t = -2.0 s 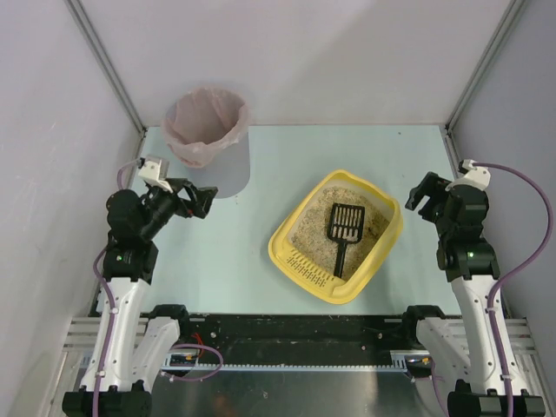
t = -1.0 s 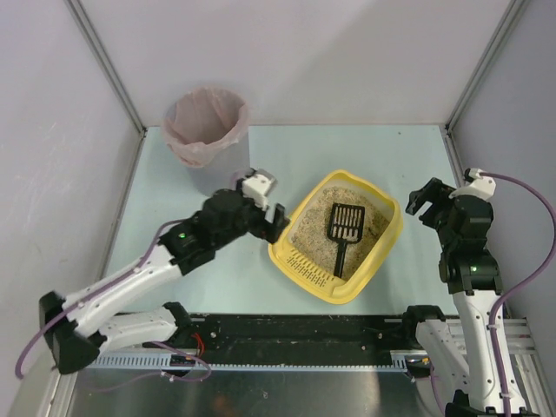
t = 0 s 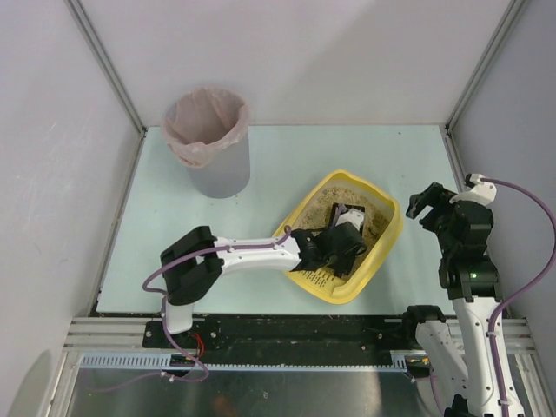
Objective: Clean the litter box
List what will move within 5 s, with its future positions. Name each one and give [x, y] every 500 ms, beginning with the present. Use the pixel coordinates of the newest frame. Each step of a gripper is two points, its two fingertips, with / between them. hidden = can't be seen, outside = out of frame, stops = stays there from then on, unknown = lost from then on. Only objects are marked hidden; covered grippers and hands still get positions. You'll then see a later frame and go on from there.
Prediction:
black slotted litter scoop: [344, 234] [345, 235] [350, 235] [349, 223] [351, 217] [351, 222] [346, 232] [341, 232] [338, 214] [333, 203] [330, 206]
robot's left gripper: [337, 256]/[352, 264] [335, 251]/[349, 257] [342, 246]/[345, 248] [338, 237]/[338, 237] [333, 229]/[333, 229] [334, 238]/[334, 238] [326, 244]/[326, 244] [321, 239]/[321, 239] [295, 205]/[318, 231] [276, 213]/[295, 245] [292, 211]/[307, 246]
robot's right gripper: [414, 196]/[441, 207] [416, 196]/[443, 208] [418, 196]/[443, 207] [418, 196]/[443, 207] [406, 197]/[429, 205] [378, 198]/[395, 200] [358, 206]/[376, 204] [351, 214]/[353, 214] [356, 206]/[356, 206] [351, 194]/[351, 194] [346, 197]/[346, 197]

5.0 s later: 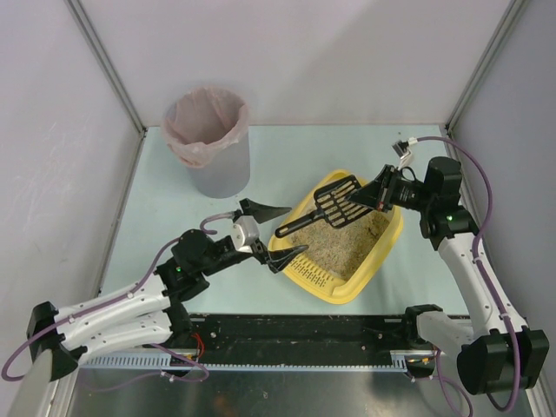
black slotted litter scoop: [329, 207] [329, 207] [329, 207] [327, 212] [313, 210] [313, 225] [321, 236] [312, 243] [309, 237] [310, 234] [312, 233]
robot's left gripper: [293, 210]/[308, 245] [294, 207]/[310, 240] [303, 219]/[307, 228] [300, 223]/[303, 229] [291, 219]/[295, 223] [299, 228]/[303, 232] [313, 233]/[318, 237] [303, 238]/[308, 241] [301, 233]/[307, 236] [303, 229]/[308, 231] [301, 229]/[307, 231]
robot's right gripper: [346, 197]/[346, 197] [345, 197]/[345, 197] [344, 197]/[344, 197] [340, 196]/[350, 198] [368, 183]/[388, 187] [390, 186]/[414, 193] [389, 186]/[412, 194] [391, 187]/[414, 196] [383, 187]/[405, 197] [382, 185]/[404, 195] [377, 186]/[398, 195]

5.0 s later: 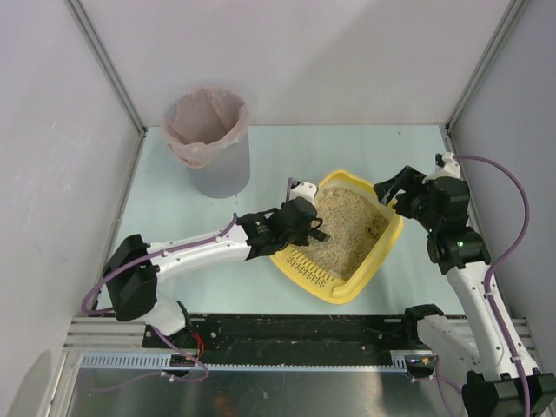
robot's left gripper: [302, 228]/[307, 230] [304, 226]/[309, 227] [306, 225]/[311, 227] [304, 227]/[309, 229] [302, 231]/[307, 233] [297, 233]/[301, 236] [297, 236]/[302, 239] [296, 236]/[301, 239] [301, 242]/[306, 246] [298, 237]/[303, 241] [295, 237]/[300, 241]

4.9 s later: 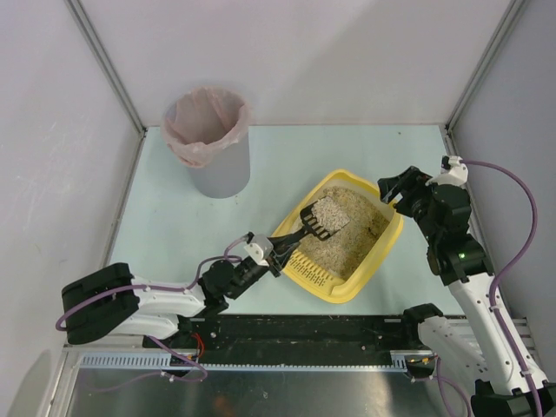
black slotted litter scoop: [316, 223] [319, 225] [321, 228] [322, 232] [322, 232] [323, 232] [326, 234] [331, 240] [324, 229] [318, 223] [316, 218]
robot's left gripper: [295, 236]/[299, 241] [296, 238]/[301, 243] [297, 239]/[301, 243] [299, 244]/[303, 248] [299, 243]/[303, 248] [299, 243]/[303, 247] [302, 245]/[305, 250] [307, 249]/[310, 254] [302, 242]/[306, 247] [291, 233]/[295, 237] [291, 229]/[295, 234]

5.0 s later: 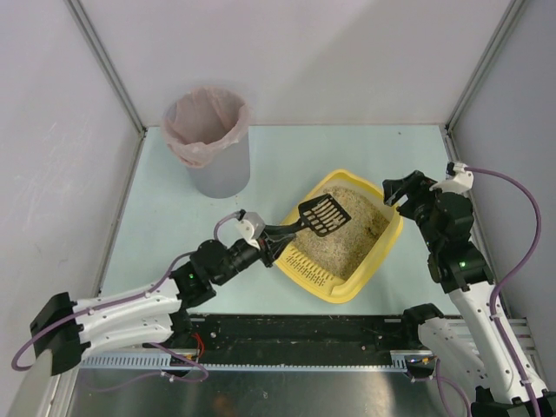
black slotted litter scoop: [315, 218] [294, 191] [227, 130] hidden hidden hidden [191, 111] [190, 122] [199, 136] [238, 174] [285, 214]
robot's left gripper: [290, 228]/[295, 233] [270, 199]/[275, 203] [213, 143]/[219, 145] [193, 115]/[199, 118] [195, 119]/[200, 124] [202, 131]/[206, 137] [192, 122]/[198, 126] [189, 135]/[196, 138] [182, 144]/[189, 147] [206, 183]/[212, 185] [272, 217]/[277, 221]
robot's right gripper: [386, 181]/[408, 190] [387, 181]/[409, 190] [388, 183]/[409, 192] [386, 185]/[408, 193] [380, 185]/[402, 193] [383, 184]/[404, 192] [384, 185]/[406, 192] [388, 188]/[410, 197] [392, 198]/[416, 206] [393, 204]/[418, 212] [403, 192]/[428, 202]

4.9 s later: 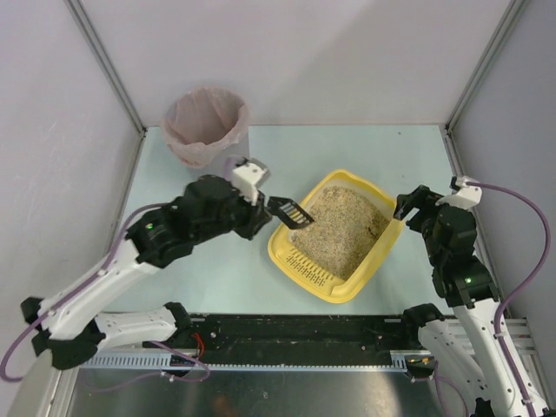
black slotted litter scoop: [282, 211] [309, 236] [317, 236] [315, 233] [314, 231] [313, 229] [315, 228] stops
robot's left gripper: [266, 212]/[271, 216] [296, 235]/[301, 237] [311, 232]/[317, 234] [308, 228]/[314, 230] [306, 229]/[312, 230] [303, 227]/[310, 227] [305, 224]/[311, 225] [308, 222]/[314, 223] [310, 221]/[316, 222] [308, 225]/[313, 227] [306, 229]/[311, 231]
robot's right gripper: [401, 196]/[426, 205] [403, 185]/[426, 196] [399, 184]/[423, 195] [396, 181]/[419, 193] [395, 181]/[418, 192] [394, 180]/[416, 191] stops

